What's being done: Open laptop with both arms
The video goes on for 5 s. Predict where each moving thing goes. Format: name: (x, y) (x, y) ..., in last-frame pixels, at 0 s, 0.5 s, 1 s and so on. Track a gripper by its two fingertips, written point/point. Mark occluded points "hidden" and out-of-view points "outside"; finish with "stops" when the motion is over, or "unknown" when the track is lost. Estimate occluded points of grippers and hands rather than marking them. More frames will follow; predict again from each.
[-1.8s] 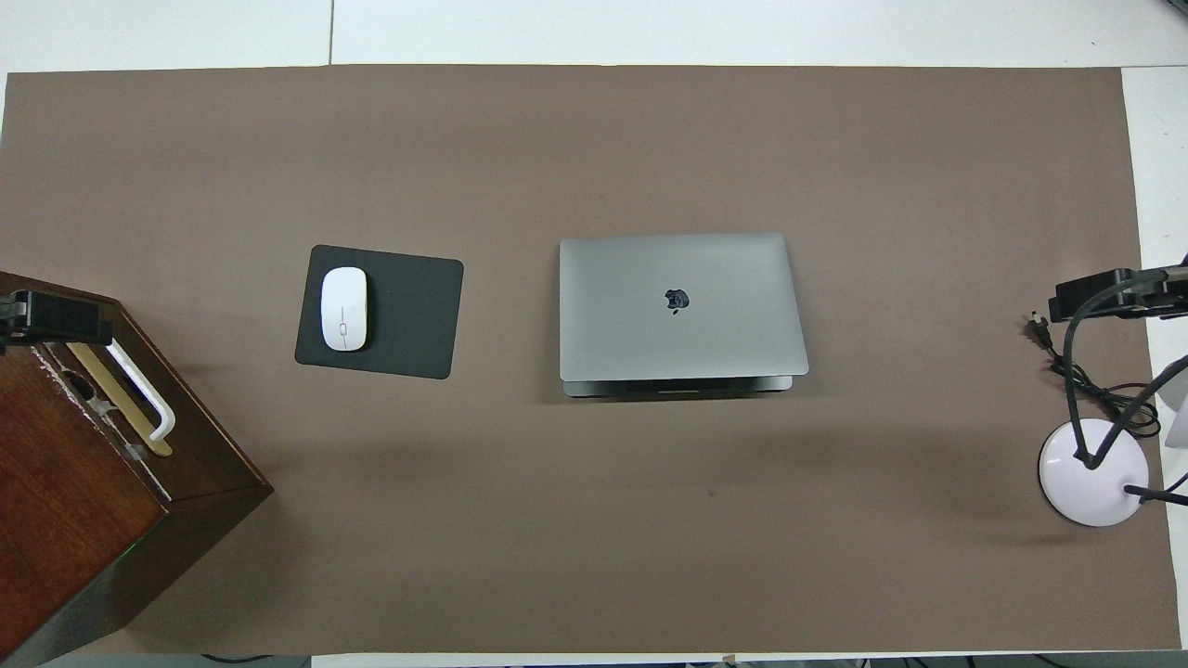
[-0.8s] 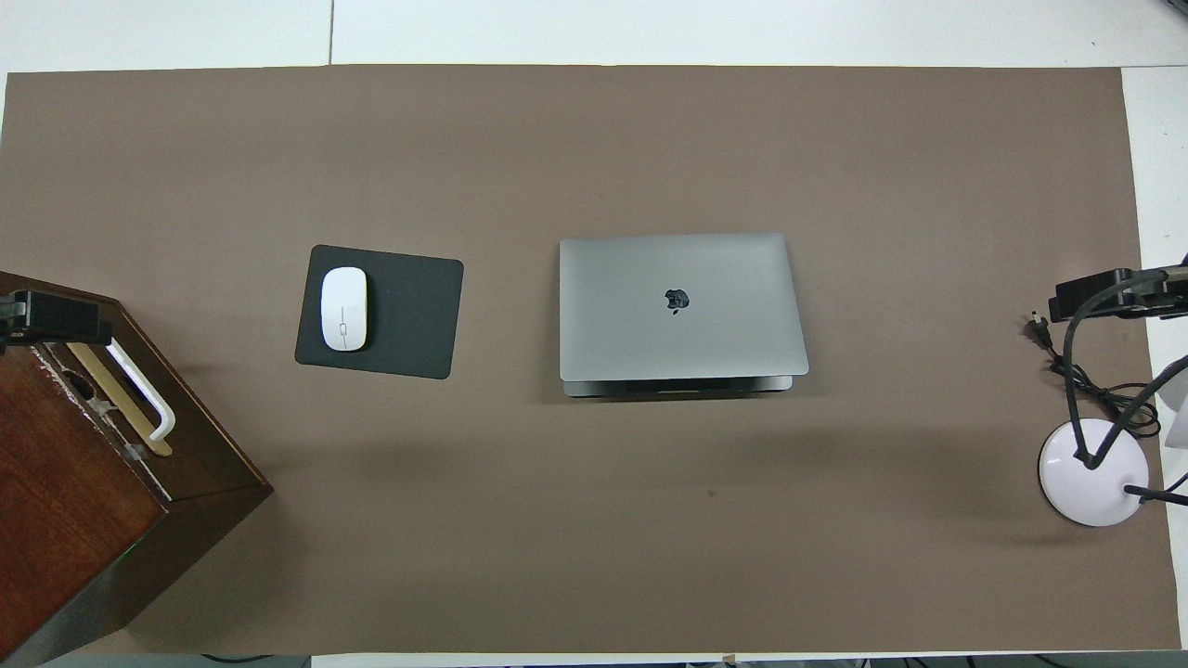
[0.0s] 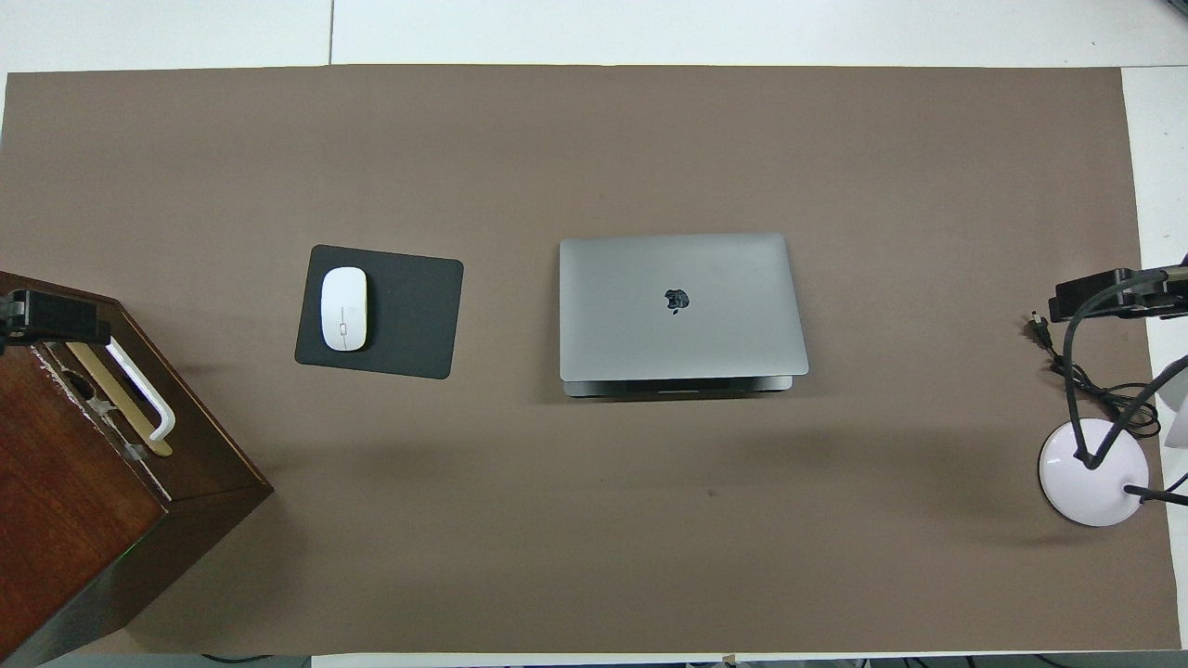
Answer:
robot's left gripper: (99, 333)/outside (100, 320)/outside (101, 312)/(14, 328) (65, 319)/(63, 320) (55, 307)/(54, 307) (61, 263)/(60, 263) (135, 248)/(135, 248) (261, 302)/(260, 302) (344, 343)/(343, 343) (416, 367)/(416, 367) (488, 386)/(487, 385)
robot's right gripper: (1161, 306)/(1059, 309) (1161, 306)/(1059, 309) (1161, 306)/(1059, 309) (1161, 306)/(1058, 309) (1156, 307)/(1055, 310) (1152, 311)/(1051, 314) (1136, 277)/(1038, 281) (1023, 266)/(944, 264) (878, 273)/(811, 249) (752, 311)/(701, 272) (694, 365)/(651, 323)

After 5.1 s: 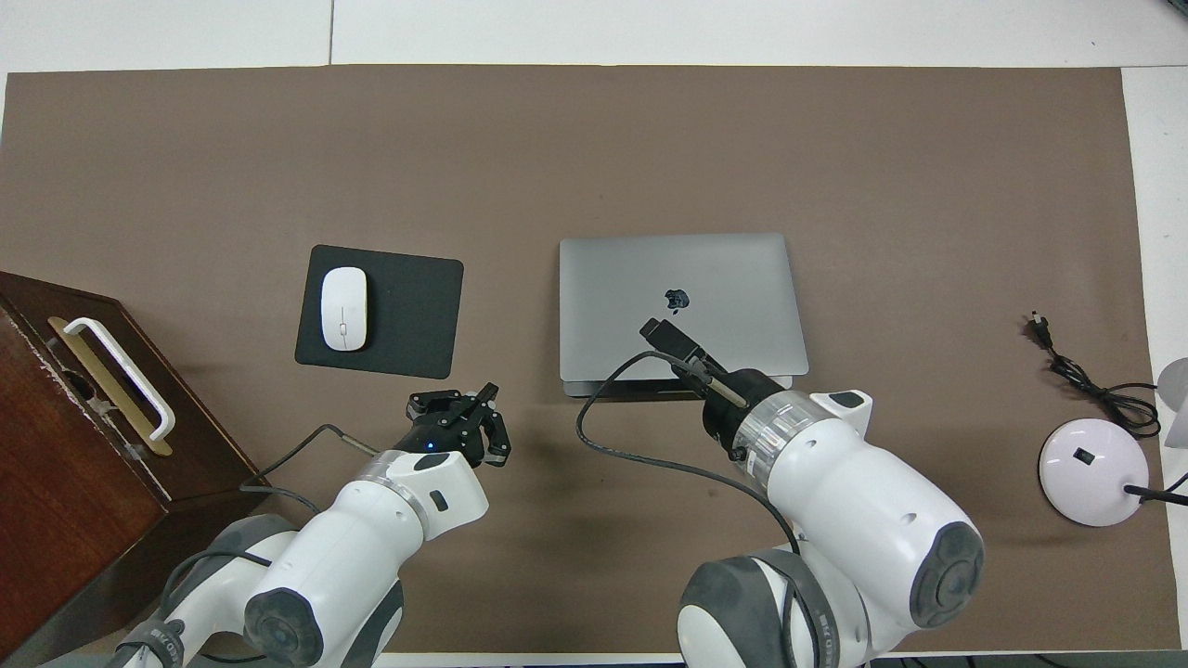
robot's left gripper: (494, 388)/(493, 388) (528, 406)/(528, 405) (559, 402)/(559, 402) (570, 385)/(569, 385) (576, 378)/(575, 378) stops
robot's right gripper: (691, 370)/(649, 327) (686, 401)/(649, 358) (686, 411)/(651, 367) (690, 417)/(658, 372) (692, 420)/(661, 373) (700, 413)/(670, 365) (698, 396)/(669, 347) (705, 378)/(676, 329) (705, 370)/(675, 321) (701, 356)/(672, 304) (701, 346)/(673, 294)

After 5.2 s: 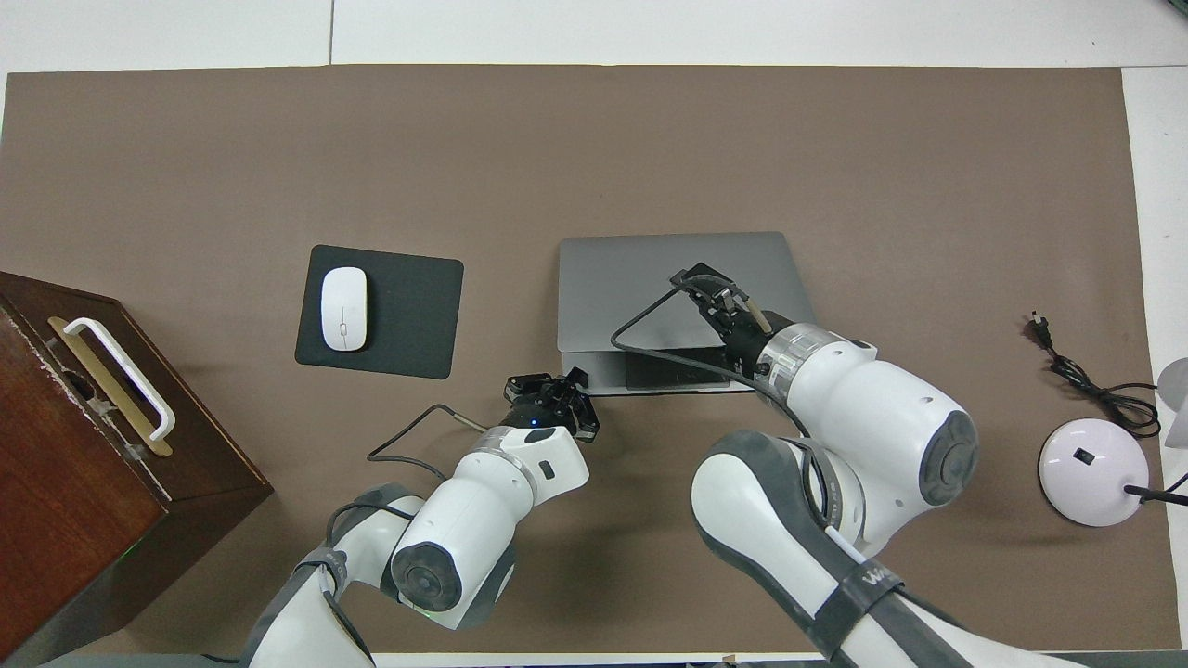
silver laptop: (683, 314) (683, 314) (683, 314) (683, 313) (682, 312) (681, 305) (681, 296) stops
robot's left gripper: (578, 372)/(578, 371) (578, 372)/(578, 371) (578, 372)/(578, 371) (578, 372)/(578, 371) (578, 372)/(578, 371) (578, 372)/(578, 371) (578, 372)/(578, 371) (578, 372)/(578, 371) (578, 372)/(578, 371) (575, 367)/(574, 366) (564, 351)/(564, 350)
robot's right gripper: (705, 331)/(677, 278) (702, 308)/(675, 253) (683, 305)/(652, 249) (700, 272)/(662, 215) (718, 238)/(677, 181) (724, 225)/(680, 169) (725, 209)/(680, 153) (726, 199)/(680, 144) (725, 193)/(679, 138) (720, 218)/(670, 165) (723, 239)/(670, 188)

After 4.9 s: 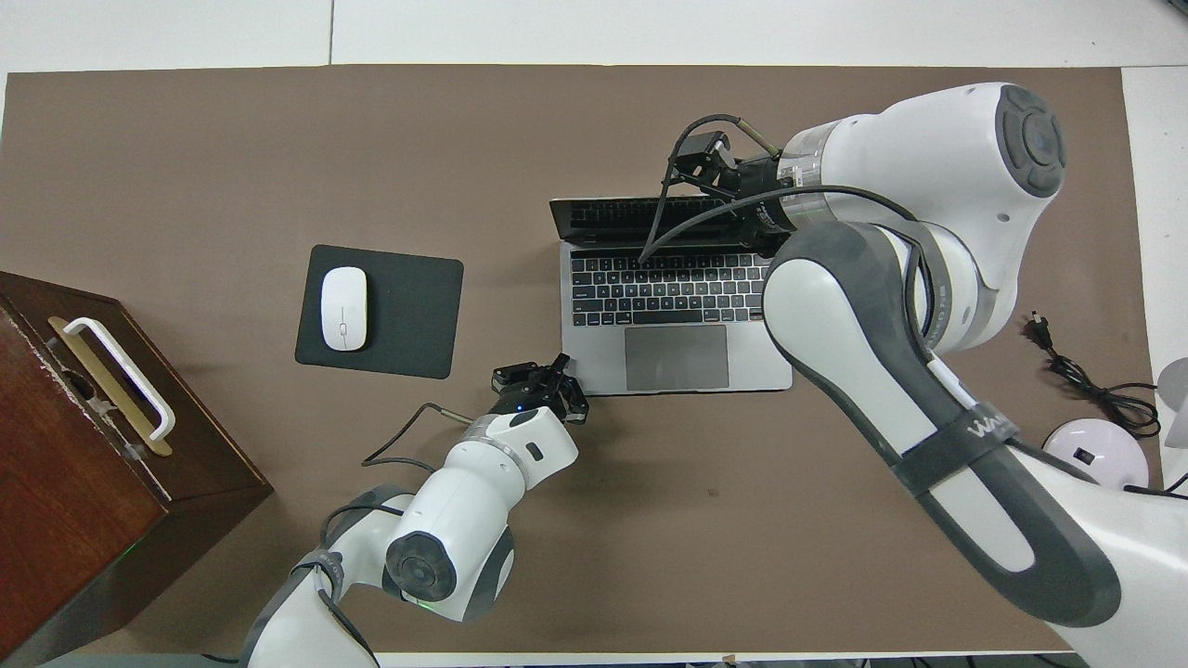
robot's left gripper: (565, 357)/(565, 357) (562, 343)/(562, 342) (540, 338)/(539, 338) (490, 309)/(490, 309) (357, 291)/(356, 291) (165, 313)/(164, 313) (10, 309)/outside (20, 279)/outside (64, 264)/outside (87, 260)/outside (93, 255)/outside
robot's right gripper: (721, 231)/(669, 180) (752, 264)/(695, 214) (865, 286)/(794, 250) (1000, 291)/(912, 286) (1098, 277)/(1004, 290) (1128, 265)/(1030, 276) (1109, 272)/(1015, 280) (1104, 272)/(1011, 280) (1130, 273)/(1036, 277) stops

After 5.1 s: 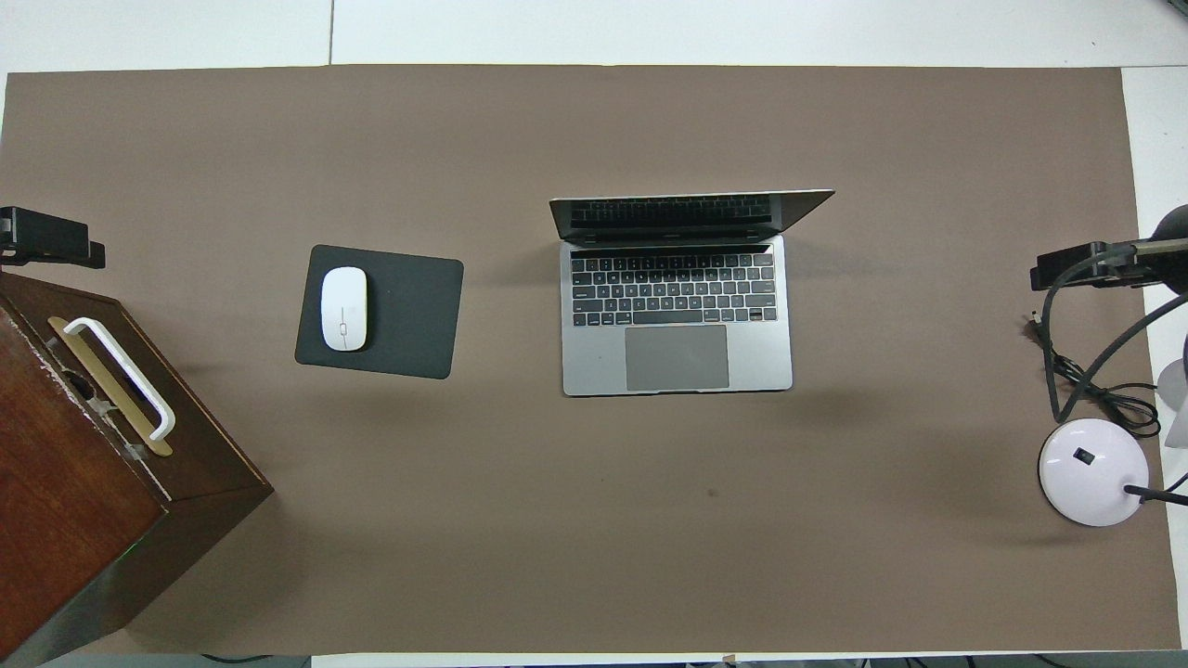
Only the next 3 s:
robot's left gripper: (93, 255)/outside (85, 253)/outside (74, 254)/outside (82, 264)/outside (89, 294)/outside stops

